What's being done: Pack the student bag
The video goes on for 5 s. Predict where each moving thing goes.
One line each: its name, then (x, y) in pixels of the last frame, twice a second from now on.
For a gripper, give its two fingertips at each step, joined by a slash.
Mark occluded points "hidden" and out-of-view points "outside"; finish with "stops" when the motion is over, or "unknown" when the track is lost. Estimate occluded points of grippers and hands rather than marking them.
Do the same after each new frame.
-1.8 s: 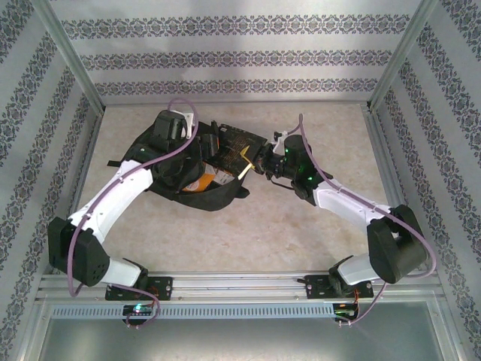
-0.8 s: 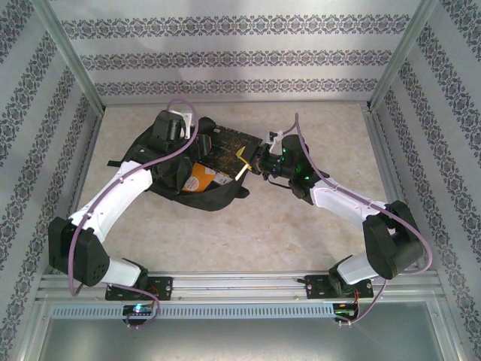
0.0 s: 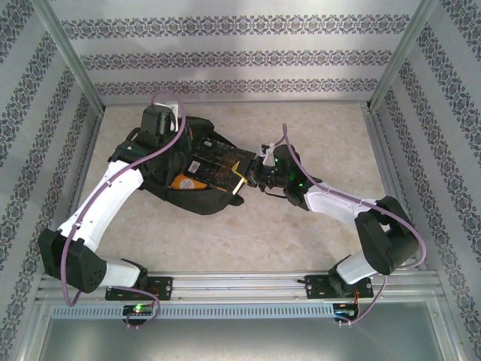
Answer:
black book with gold lettering: (219, 165) (216, 167) (216, 169) (216, 172) (212, 165) (194, 157) (192, 165) (206, 172) hidden hidden hidden
robot's left gripper: (186, 133)/(187, 133) (186, 132)/(187, 132) (184, 128)/(185, 128) (181, 123)/(182, 123) (183, 123)/(184, 122) (190, 124)/(191, 124) (196, 124)/(197, 123) (210, 133)/(211, 132) (215, 153)/(227, 148) (188, 150)/(205, 144) (149, 197)/(160, 181)
robot's right gripper: (233, 169)/(234, 171) (229, 172)/(231, 174) (230, 176)/(231, 178) (230, 176)/(231, 178) (229, 173)/(230, 175) (204, 156)/(205, 158) (187, 154)/(194, 162) (224, 165)/(233, 173) (257, 162)/(267, 167) (250, 161)/(262, 163) (202, 177)/(211, 176)

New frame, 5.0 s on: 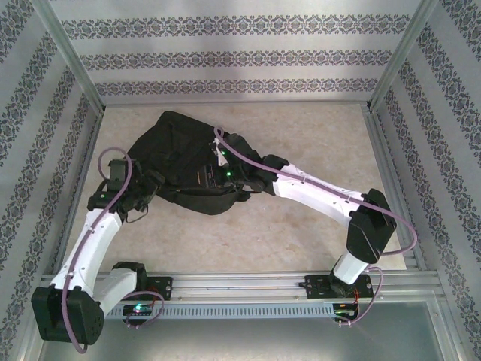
robot's left gripper: (149, 196)/(160, 181) (164, 195)/(168, 188) (169, 187)/(169, 187) (187, 189)/(188, 189) (211, 192)/(212, 192) (211, 195)/(213, 195) (201, 201)/(212, 198) (172, 187)/(182, 182) (168, 190)/(177, 184) (169, 194)/(177, 187) (166, 197)/(175, 189)
robot's right gripper: (202, 177)/(211, 176) (209, 176)/(218, 177) (207, 179)/(215, 179) (208, 179)/(216, 181) (224, 179)/(232, 183) (223, 177)/(230, 180) (224, 180)/(232, 184) (215, 189)/(226, 191) (204, 200)/(215, 201) (200, 198)/(208, 199) (202, 199)/(203, 200)

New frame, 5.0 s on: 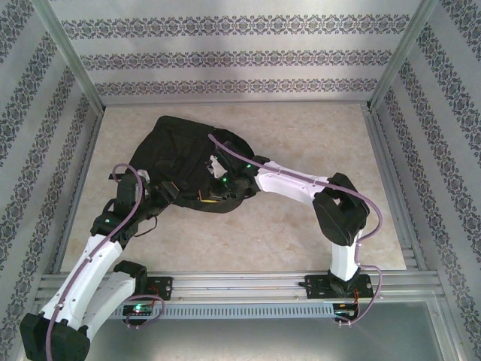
black backpack: (191, 164) (191, 164) (191, 162) (192, 162) (192, 162) (194, 160) (199, 156) (206, 157) stops
robot's left gripper: (166, 197)/(175, 189) (164, 204)/(172, 192) (170, 195)/(177, 185) (172, 186)/(173, 185) (171, 186)/(171, 186) (167, 185)/(167, 184) (174, 171)/(174, 170) (163, 167)/(171, 159) (173, 189)/(178, 182) (182, 189)/(185, 184) (183, 189)/(183, 189)
robot's right gripper: (202, 199)/(203, 200) (203, 202)/(203, 202) (204, 201)/(204, 201) (203, 200)/(203, 200) (211, 201)/(211, 201) (229, 198)/(229, 198) (224, 199)/(224, 199) (199, 202)/(199, 202) (199, 199)/(199, 199) (198, 199)/(198, 199) (203, 203)/(203, 203)

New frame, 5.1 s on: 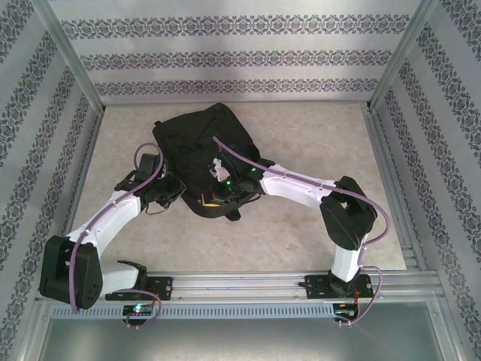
black backpack: (206, 159) (207, 159) (204, 158) (200, 158) (198, 158) (198, 158) (198, 158) (198, 158) (189, 155) stops
robot's left gripper: (182, 189)/(183, 189) (180, 190)/(181, 189) (178, 185)/(179, 185) (157, 171)/(161, 167) (154, 190)/(159, 184) (163, 199)/(167, 194) (163, 194)/(164, 193) (160, 194)/(160, 194) (137, 180)/(142, 176) (141, 191)/(150, 180) (155, 206)/(164, 195)
robot's right gripper: (205, 204)/(205, 204) (222, 202)/(222, 202) (231, 197)/(231, 197) (180, 200)/(180, 200) (176, 198)/(176, 198) (178, 200)/(178, 200) (193, 202)/(193, 202) (218, 200)/(218, 200) (191, 201)/(191, 201) (179, 196)/(179, 196) (183, 197)/(183, 197)

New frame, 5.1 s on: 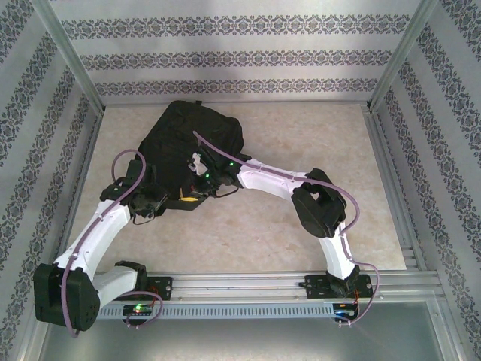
black backpack: (189, 155) (189, 155) (196, 158) (204, 163) (213, 167) (220, 174) (227, 180) stops
robot's left gripper: (156, 206)/(164, 196) (162, 199)/(162, 199) (162, 199)/(163, 199) (179, 199)/(179, 199) (222, 213)/(222, 213) (235, 227)/(235, 227) (233, 201)/(255, 214) (147, 171)/(175, 170) (127, 182)/(153, 177) (136, 167)/(162, 165) (133, 181)/(159, 178)
robot's right gripper: (183, 197)/(183, 197) (195, 198)/(195, 198) (221, 183)/(221, 183) (237, 172)/(237, 172) (264, 164)/(276, 169) (283, 156)/(298, 163) (282, 144)/(309, 146) (304, 159)/(332, 157) (317, 167)/(343, 170) (315, 162)/(341, 165) (313, 163)/(338, 164)

